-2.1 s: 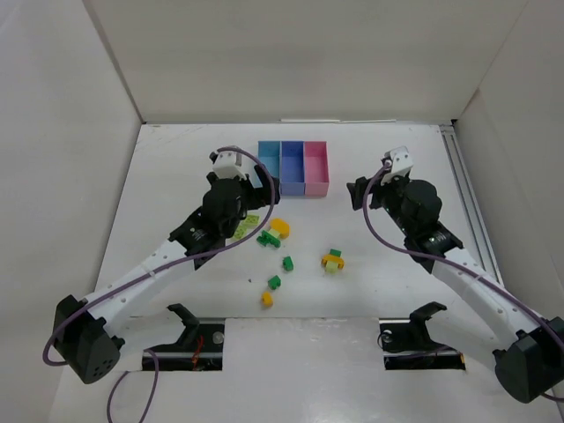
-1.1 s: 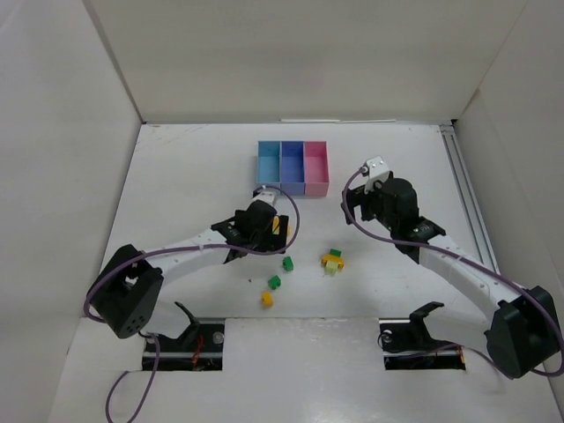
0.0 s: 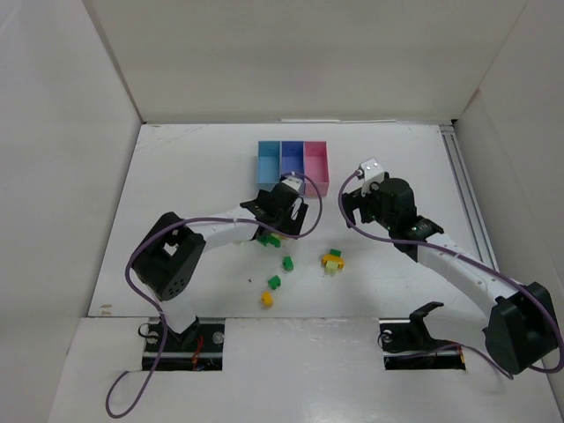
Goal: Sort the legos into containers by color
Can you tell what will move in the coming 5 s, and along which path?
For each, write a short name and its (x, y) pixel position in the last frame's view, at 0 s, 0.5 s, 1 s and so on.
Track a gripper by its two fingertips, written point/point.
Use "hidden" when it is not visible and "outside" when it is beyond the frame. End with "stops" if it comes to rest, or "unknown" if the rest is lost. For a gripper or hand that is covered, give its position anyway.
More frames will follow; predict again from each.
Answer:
yellow oval brick: (279, 229) hidden hidden hidden (303, 162) (306, 165) (310, 171) (301, 169) (295, 166) stops
light green square brick: (275, 235) hidden hidden hidden (305, 171) (309, 174) (314, 180) (306, 178) (302, 177) (306, 175) (320, 182)
dark green flat brick: (271, 239) (271, 239) (272, 234) (287, 180) (305, 178) (309, 179) hidden (311, 183) (309, 180) (311, 176) hidden
robot's left gripper: (268, 219)/(294, 229) (270, 225)/(289, 232) (270, 218)/(287, 222) (272, 169)/(286, 156) (288, 164)/(298, 150) (293, 168)/(303, 155) (298, 175)/(307, 162) (290, 175)/(297, 161) (287, 174)/(293, 162) (289, 171)/(296, 160) (291, 177)/(299, 166)
robot's right gripper: (341, 208)/(367, 194) (341, 208)/(367, 194) (344, 207)/(370, 194) (335, 194)/(359, 176) (308, 187)/(326, 159) (298, 185)/(315, 156) (291, 182)/(306, 157) (294, 183)/(311, 155) (290, 182)/(300, 162) (293, 179)/(298, 167) (309, 188)/(314, 177)

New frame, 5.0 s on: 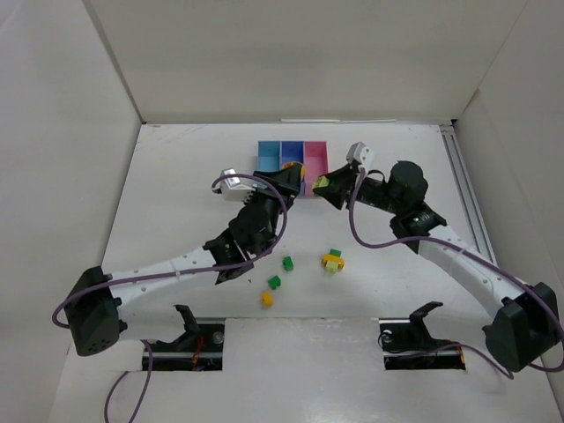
yellow oval brick: (294, 168) (281, 150) hidden (270, 173) (269, 174) hidden (269, 174) stops
light green square brick: (321, 182) (343, 184) (352, 184) hidden (347, 192) (335, 203) (328, 202) (328, 193) (328, 189) (326, 187) (324, 186)
dark green flat brick: hidden (341, 193) (350, 195) (351, 200) (345, 203) (335, 211) hidden hidden hidden (325, 200) (323, 198)
robot's left gripper: (288, 175)/(296, 164) (267, 147)/(278, 133) (269, 158)/(284, 151) (258, 165)/(278, 155) (263, 170)/(290, 167) (319, 191)/(330, 211) (324, 206)/(329, 226) (324, 194)/(330, 217) (326, 192)/(330, 214) (329, 195)/(329, 212) (329, 196)/(330, 205)
robot's right gripper: (312, 188)/(318, 177) (336, 189)/(343, 180) (345, 189)/(353, 182) (345, 193)/(352, 187) (336, 198)/(341, 189) (329, 211)/(329, 201) (323, 207)/(323, 197) (323, 198)/(324, 191) (323, 192)/(323, 184) stops

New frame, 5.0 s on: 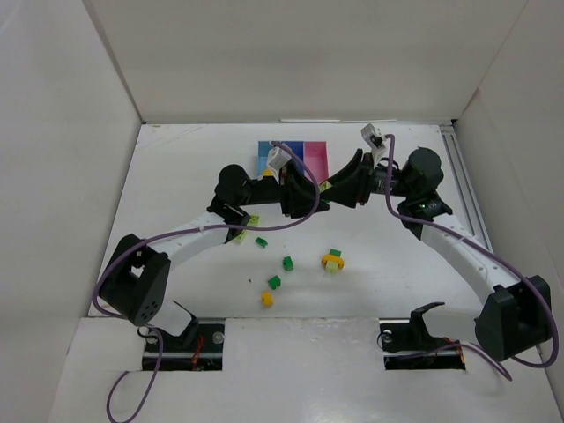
light green square brick: (324, 186) (325, 182) (326, 175) (333, 173) (362, 143) (375, 153) (390, 163) hidden hidden hidden hidden
dark green flat brick: (323, 198) (324, 196) (329, 193) (329, 196) (320, 198) (315, 163) (316, 159) (314, 179) stops
robot's left gripper: (329, 196)/(330, 205) (329, 195)/(330, 201) (333, 194)/(334, 200) (327, 194)/(329, 200) (310, 201)/(314, 205) (309, 159)/(316, 160) (311, 159)/(318, 159) (303, 163)/(324, 162) (287, 155)/(315, 154) (240, 187)/(271, 180) (226, 210)/(255, 199)
robot's right gripper: (319, 193)/(319, 185) (318, 187)/(320, 180) (319, 177)/(323, 171) (328, 180)/(330, 174) (360, 142)/(366, 138) (367, 161)/(374, 158) (381, 167)/(390, 165) (382, 170)/(391, 169) (377, 174)/(387, 171) (312, 163)/(320, 158) (287, 168)/(295, 163)

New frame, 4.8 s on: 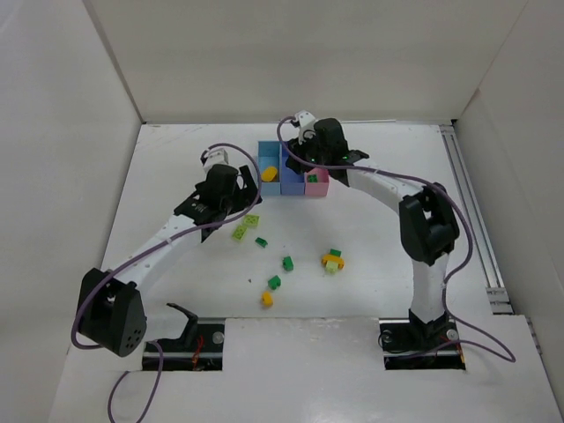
long yellow brick: (332, 261) (332, 261) (332, 261) hidden hidden hidden (327, 230) hidden (329, 220) (340, 211) (356, 197)
dark green square brick: (335, 253) (335, 253) (335, 253) hidden hidden hidden (331, 221) hidden hidden hidden hidden
robot's left gripper: (228, 203)/(257, 193) (229, 211)/(258, 201) (283, 230)/(313, 236) (320, 268)/(343, 275) (323, 266)/(337, 270) (322, 261)/(331, 264) (314, 231)/(323, 237) (321, 231)/(327, 239) (323, 224)/(330, 232) (322, 220)/(329, 227) (300, 195)/(309, 201)
robot's right gripper: (287, 163)/(294, 159) (282, 170)/(300, 158) (337, 165)/(365, 157) (381, 186)/(414, 185) (382, 191)/(414, 191) (379, 195)/(411, 193) (346, 216)/(359, 201) (334, 220)/(341, 205) (326, 222)/(332, 211) (327, 218)/(329, 214) (356, 192)/(359, 189)

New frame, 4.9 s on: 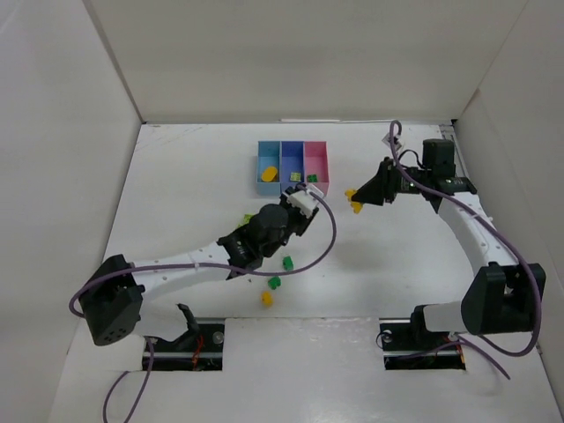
long yellow brick: (353, 201) (367, 180) (370, 174) (375, 165) (378, 154) (372, 150) (366, 145) (364, 142) (367, 141) stops
robot's left gripper: (305, 198)/(313, 205) (261, 152)/(268, 153) (269, 160)/(276, 160) (273, 154)/(280, 155) (286, 148)/(293, 149) (296, 149)/(304, 150) (296, 147)/(303, 148) (300, 145)/(308, 145) (299, 143)/(307, 143) (278, 144)/(286, 143) (268, 139)/(277, 138)
robot's right gripper: (351, 197)/(354, 194) (365, 174)/(371, 171) (367, 173)/(374, 171) (367, 159)/(377, 157) (378, 142)/(389, 140) (362, 143)/(372, 140) (356, 140)/(366, 136) (365, 136)/(375, 133) (367, 136)/(378, 133) stops

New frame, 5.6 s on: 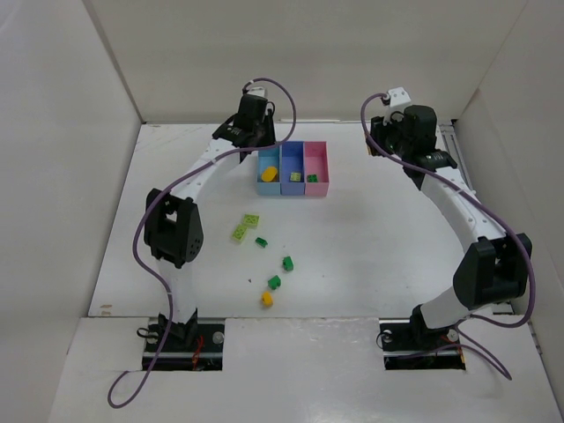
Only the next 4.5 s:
long yellow brick: (369, 145) (369, 145) (368, 145) (370, 145) (371, 145) (366, 145) (358, 147) (329, 152) (316, 152) (308, 152)
dark green square brick: hidden hidden hidden hidden hidden hidden hidden (330, 146) (324, 147) (316, 147)
robot's left gripper: (263, 141)/(272, 140) (253, 136)/(262, 135) (265, 133)/(274, 133) (284, 142)/(292, 142) (285, 143)/(300, 143) (282, 141)/(304, 142) (272, 139)/(301, 142) (291, 154)/(311, 168) (311, 150)/(321, 172) (314, 158)/(316, 163)
robot's right gripper: (367, 139)/(378, 136) (367, 139)/(378, 136) (366, 139)/(377, 136) (367, 140)/(378, 137) (369, 140)/(380, 137) (364, 141)/(375, 137) (359, 142)/(369, 138) (324, 149)/(328, 142) (316, 154)/(317, 146) (311, 153)/(310, 146)

